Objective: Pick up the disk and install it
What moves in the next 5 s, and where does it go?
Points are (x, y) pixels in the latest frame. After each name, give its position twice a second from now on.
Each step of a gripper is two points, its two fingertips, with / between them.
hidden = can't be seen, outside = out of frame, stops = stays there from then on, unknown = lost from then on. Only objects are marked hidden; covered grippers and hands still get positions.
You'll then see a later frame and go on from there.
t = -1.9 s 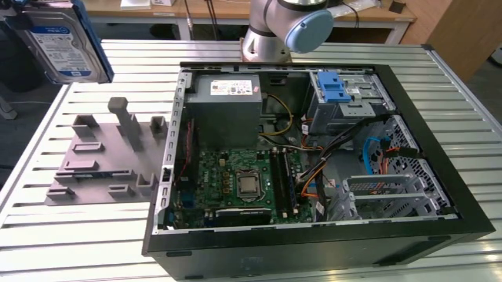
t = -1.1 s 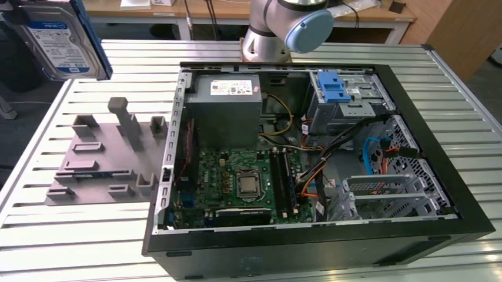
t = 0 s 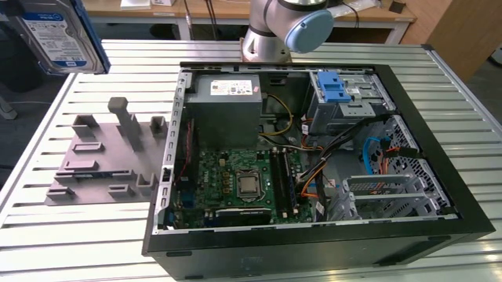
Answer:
hard disk in blue caddy: (56, 31) (55, 27) (53, 23) (52, 19) (51, 18) (50, 20) (48, 22) (46, 24) (44, 21) (43, 18) (42, 16)
gripper: (33, 12)/(25, 21) (30, 7)/(23, 17) (28, 3)/(20, 12) outside/(17, 7) outside/(16, 7) outside/(14, 8) (20, 1)/(12, 11) (17, 3)/(9, 13) (15, 0)/(6, 10) outside/(2, 4) outside/(2, 3)

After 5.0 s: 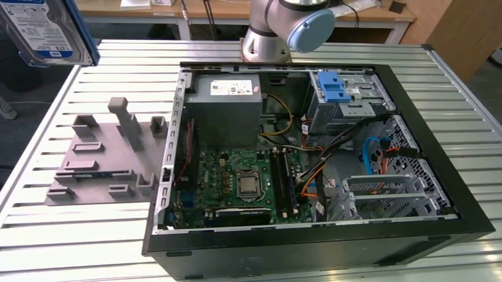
hard disk in blue caddy: (42, 16) (41, 18) (40, 21) (42, 23) (45, 25) (52, 27) (57, 28) (61, 29) (63, 31) (64, 34) (66, 36)
gripper: outside/(2, 3) outside/(0, 5) outside (6, 0)/outside (12, 2)/(2, 12) (19, 3)/(9, 13) (26, 4)/(17, 14) (31, 5)/(22, 15) (32, 6)/(24, 17) (31, 10)/(22, 21) (34, 12)/(25, 23)

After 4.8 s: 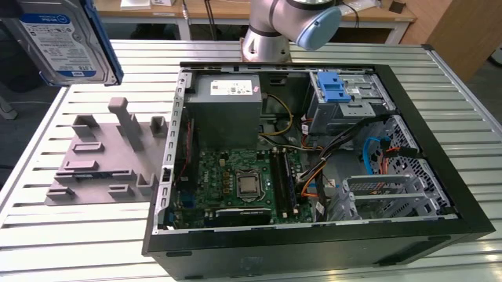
hard disk in blue caddy: (65, 36) (68, 37) (72, 38) (76, 38) (82, 39) (87, 39) (92, 39) (96, 40) (103, 40) (108, 41) (113, 41)
gripper: (32, 11)/(23, 23) (36, 12)/(27, 24) (41, 13)/(32, 25) (45, 13)/(37, 25) (51, 14)/(43, 25) (57, 14)/(49, 25) (62, 14)/(55, 26) (68, 14)/(61, 26) (75, 15)/(68, 26) (81, 15)/(75, 27) (87, 15)/(80, 27)

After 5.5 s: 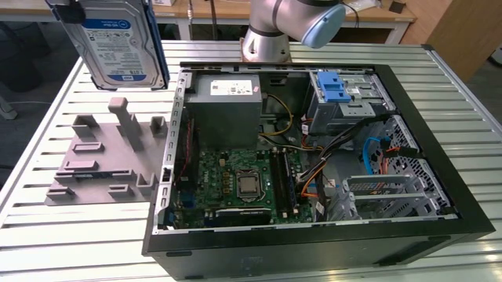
hard disk in blue caddy: (118, 41) (121, 41) (125, 41) (129, 42) (131, 42) (134, 42) (137, 42) (140, 42) (145, 42) (151, 42) (155, 42)
gripper: (91, 16)/(85, 27) (95, 16)/(89, 28) (98, 16)/(93, 28) (102, 16)/(96, 28) (105, 16)/(100, 28) (108, 16)/(103, 28) (111, 16)/(106, 28) (114, 16)/(110, 28) (120, 16)/(115, 28) (125, 17)/(121, 28) (130, 17)/(126, 28)

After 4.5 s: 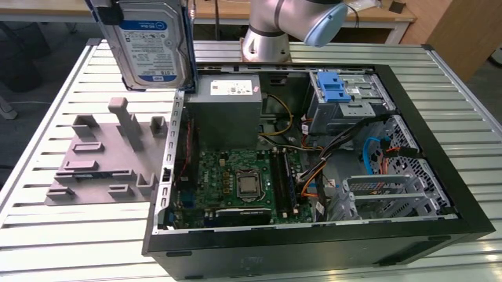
hard disk in blue caddy: (151, 42) (155, 42) (159, 42) (163, 43) (168, 43) (172, 43) (176, 43) (180, 43) (184, 43) (187, 43) (190, 43)
gripper: (125, 17)/(121, 28) (130, 17)/(126, 28) (134, 17)/(130, 28) (138, 17)/(134, 29) (143, 17)/(139, 29) (148, 18)/(145, 29) (152, 18)/(149, 29) (156, 18)/(153, 29) (160, 18)/(157, 29) (164, 18)/(161, 30) (166, 18)/(164, 30)

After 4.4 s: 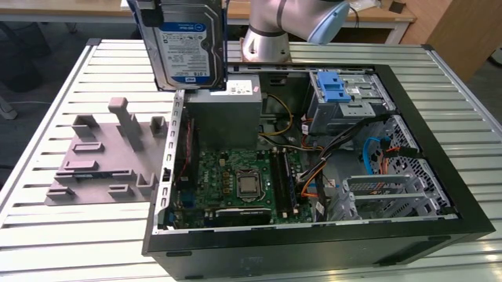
hard disk in blue caddy: (187, 43) (190, 43) (193, 43) (196, 44) (199, 44) (202, 44) (206, 44) (210, 45) (213, 45) (216, 45) (219, 45)
gripper: (163, 18)/(160, 30) (166, 18)/(163, 30) (169, 18)/(167, 30) (172, 18)/(170, 30) (175, 19)/(173, 30) (180, 19)/(178, 30) (184, 19)/(183, 31) (187, 19)/(186, 31) (191, 19)/(189, 31) (194, 20)/(193, 31) (197, 20)/(196, 31)

